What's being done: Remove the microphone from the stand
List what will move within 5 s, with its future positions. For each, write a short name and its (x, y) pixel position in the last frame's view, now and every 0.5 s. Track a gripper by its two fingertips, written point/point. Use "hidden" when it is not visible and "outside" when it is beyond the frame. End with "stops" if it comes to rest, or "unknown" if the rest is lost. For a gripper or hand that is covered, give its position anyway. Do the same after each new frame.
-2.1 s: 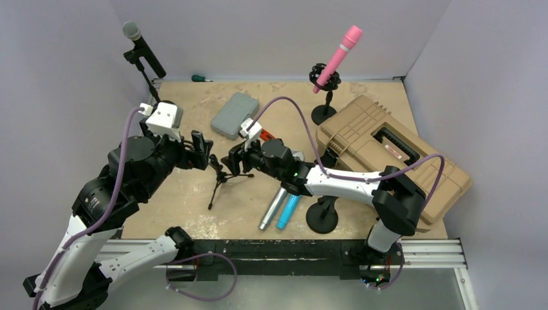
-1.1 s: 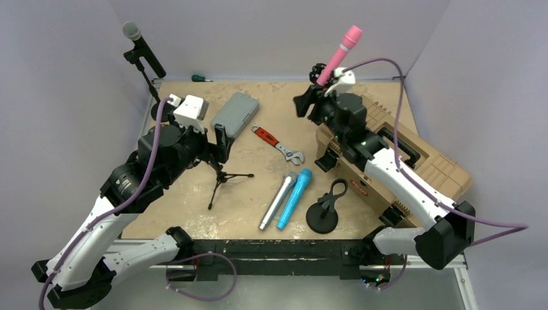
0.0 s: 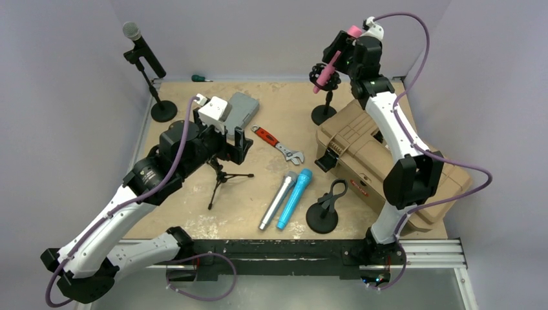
pink microphone: (337, 59) (339, 58) (350, 35) (336, 46) (257, 150) (258, 177) (260, 193) stops
robot's left gripper: (226, 127)/(252, 140) (226, 126)/(251, 139) (226, 127)/(251, 140) (218, 126)/(244, 138) (197, 123)/(225, 130) stops
robot's right gripper: (325, 51)/(344, 59) (335, 52)/(343, 55) (351, 21)/(360, 25) (326, 26)/(335, 28) (248, 146)/(255, 147) (255, 173)/(262, 176) (258, 183)/(265, 187) (259, 186)/(267, 189) (256, 178)/(268, 182) (267, 111)/(281, 111) (338, 59)/(352, 63)

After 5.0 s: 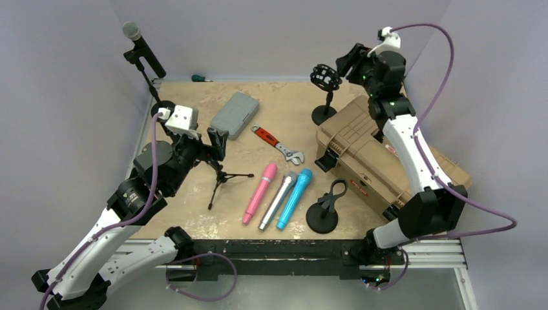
robot's right gripper: (336, 61)/(351, 64) (342, 65)/(349, 67) (338, 71)/(345, 73) (335, 75)/(341, 76) (337, 66)/(344, 68) (336, 72)/(343, 74) (336, 73)/(344, 74) (336, 74)/(344, 75) (334, 75)/(344, 75) (333, 82)/(344, 81) (326, 71)/(343, 70)

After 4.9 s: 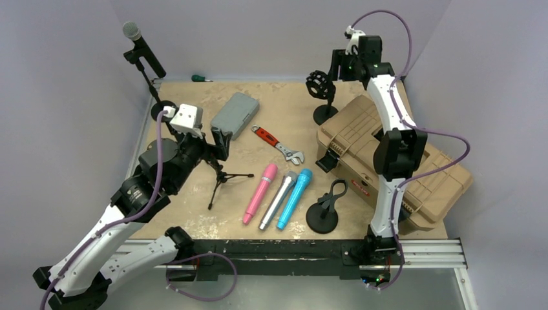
black microphone with silver head: (144, 50) (144, 50) (144, 50) (144, 50) (144, 50) (144, 50) (148, 54) (166, 70) (180, 93) stops
tall black round-base stand with clip: (152, 86) (152, 86) (152, 86) (152, 86) (152, 86) (152, 86) (154, 89) (169, 108) (180, 128) stops
robot's left gripper: (203, 124)/(231, 131) (204, 123)/(234, 130) (167, 100)/(200, 96) (126, 61)/(155, 47) (125, 40)/(152, 29) (131, 39)/(147, 32) (129, 42)/(141, 38) (155, 61)/(168, 58) (171, 75)/(183, 74) (164, 82)/(190, 77) (131, 80)/(166, 71)
robot's right gripper: (328, 75)/(343, 74) (290, 74)/(310, 70) (236, 133)/(250, 123) (244, 140)/(257, 127) (246, 143)/(259, 129) (243, 145)/(258, 134) (241, 143)/(256, 131) (240, 144)/(255, 132) (243, 147)/(258, 135) (239, 142)/(254, 131) (208, 106)/(227, 93)

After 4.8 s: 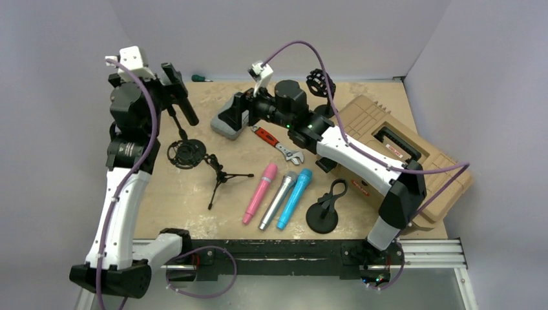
black microphone with silver head: (181, 97) (181, 97) (181, 97) (181, 97) (180, 97) (181, 95) (184, 92) (185, 90) (184, 90) (184, 90) (192, 89)
tall black round-base stand with clip: (181, 129) (181, 129) (181, 129) (181, 129) (181, 129) (181, 129) (186, 127) (188, 126) (188, 126) (189, 126) (193, 125)
robot's left gripper: (144, 79)/(178, 72) (104, 92)/(141, 77) (104, 94)/(140, 79) (104, 95)/(140, 79) (111, 92)/(147, 78) (138, 89)/(168, 79) (152, 87)/(175, 80) (158, 88)/(186, 82) (158, 96)/(184, 90) (173, 100)/(192, 98) (183, 99)/(193, 98)
robot's right gripper: (219, 116)/(235, 104) (180, 92)/(201, 74) (162, 93)/(185, 75) (160, 83)/(182, 67) (169, 86)/(195, 68) (191, 69)/(221, 51) (198, 95)/(225, 78) (198, 99)/(224, 84) (198, 105)/(222, 88) (200, 111)/(224, 94) (200, 114)/(223, 98)

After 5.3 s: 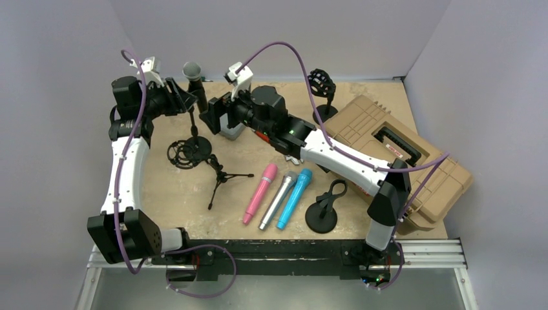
black microphone with silver head: (197, 88) (197, 88) (197, 88) (199, 89) (199, 88) (198, 89) (198, 89) (198, 89) (203, 88) (233, 85) (251, 118)
robot's left gripper: (187, 99)/(196, 97) (187, 99)/(196, 98) (187, 99)/(196, 98) (189, 99)/(198, 98) (181, 104)/(202, 101) (173, 98)/(194, 102) (182, 97)/(197, 102) (183, 97)/(198, 102) (185, 99)/(191, 101) (181, 99)/(189, 102) (166, 103)/(187, 105)
robot's right gripper: (200, 115)/(223, 98) (192, 93)/(217, 79) (185, 76)/(209, 65) (185, 74)/(201, 65) (186, 74)/(198, 67) (186, 75)/(199, 67) (186, 75)/(198, 67) (186, 75)/(198, 67) (186, 74)/(199, 67) (222, 60)/(237, 58) (240, 92)/(253, 86)

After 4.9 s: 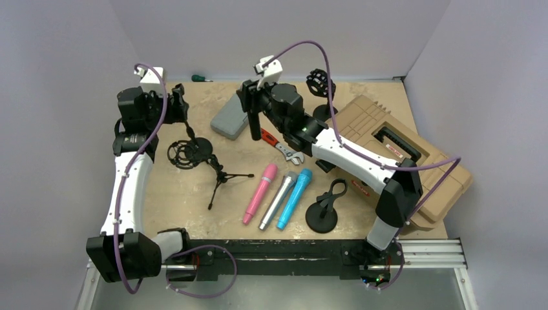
black microphone with silver head: (253, 110) (242, 185) (243, 188) (246, 182) (250, 182) (253, 186) stops
robot's left gripper: (166, 103)/(187, 105) (155, 105)/(180, 103) (152, 105)/(177, 101) (150, 105)/(176, 100) (153, 90)/(175, 85) (175, 87)/(184, 86) (174, 90)/(181, 89) (175, 89)/(181, 88) (176, 95)/(180, 94) (177, 98)/(181, 96) (181, 110)/(184, 109)
robot's right gripper: (240, 91)/(253, 85) (233, 157)/(243, 158) (242, 157)/(252, 162) (250, 152)/(260, 157) (247, 149)/(264, 155) (247, 144)/(264, 145) (256, 138)/(273, 138) (257, 139)/(275, 139) (261, 141)/(278, 141) stops

